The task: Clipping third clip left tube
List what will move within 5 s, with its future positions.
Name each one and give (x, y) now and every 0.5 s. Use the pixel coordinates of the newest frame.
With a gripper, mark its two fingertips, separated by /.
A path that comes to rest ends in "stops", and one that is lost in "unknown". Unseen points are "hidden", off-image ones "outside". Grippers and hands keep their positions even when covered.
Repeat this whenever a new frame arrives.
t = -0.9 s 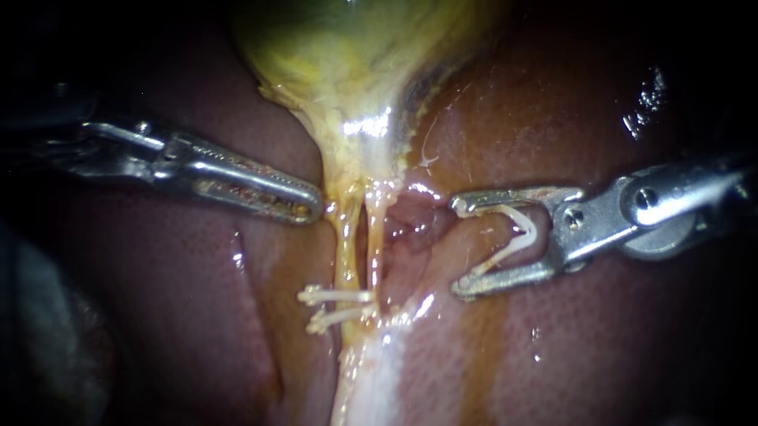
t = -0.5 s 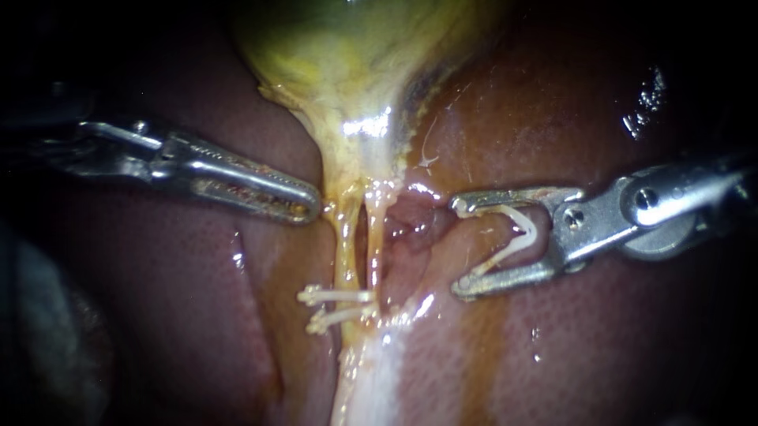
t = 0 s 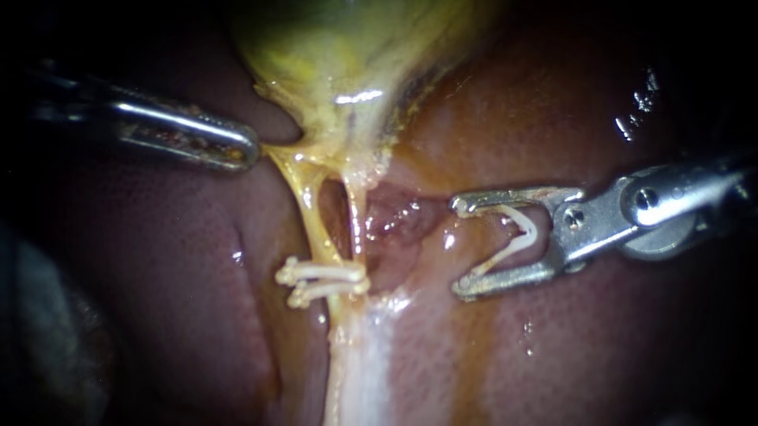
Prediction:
white surgical clip: (501, 243) (459, 245) (416, 248) (380, 247) (367, 232) (341, 241) (306, 239) (291, 219) (294, 202) (291, 193) (288, 183)
white surgical clip: (321, 271) (319, 270) (318, 269) (316, 269) (316, 269) (315, 271) (315, 272) (319, 270) (322, 263) (320, 255) (318, 247)
white surgical clip: (328, 291) (327, 290) (326, 289) (324, 289) (324, 289) (324, 289) (324, 289) (326, 288) (329, 283) (327, 274) (324, 266)
yellowish cystic duct: (319, 237) (317, 236) (316, 235) (315, 234) (315, 234) (315, 234) (315, 234) (319, 234) (323, 230) (322, 223) (321, 217)
right gripper: (452, 205)/(454, 290) (411, 208)/(408, 292) (370, 211)/(362, 295) (337, 212)/(323, 293) (332, 199)/(308, 271) (300, 212)/(284, 281) (262, 211)/(249, 277) (249, 193)/(233, 254) (251, 175)/(232, 235) (248, 172)/(228, 219) (245, 170)/(225, 202)

